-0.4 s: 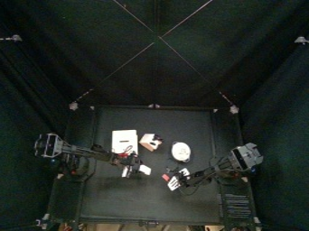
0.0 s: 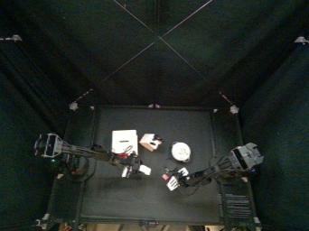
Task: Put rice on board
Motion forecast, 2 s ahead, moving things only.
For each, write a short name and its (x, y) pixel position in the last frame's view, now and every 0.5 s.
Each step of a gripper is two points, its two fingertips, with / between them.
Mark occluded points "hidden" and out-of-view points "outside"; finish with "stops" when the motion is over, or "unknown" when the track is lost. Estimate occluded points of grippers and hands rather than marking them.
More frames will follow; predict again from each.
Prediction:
white rice block: (145, 170) (144, 172) (143, 175) stops
left gripper: (144, 165)/(141, 173) (143, 168)/(140, 176) (143, 172)/(140, 178) (143, 173)/(140, 180) (143, 174)/(140, 181)

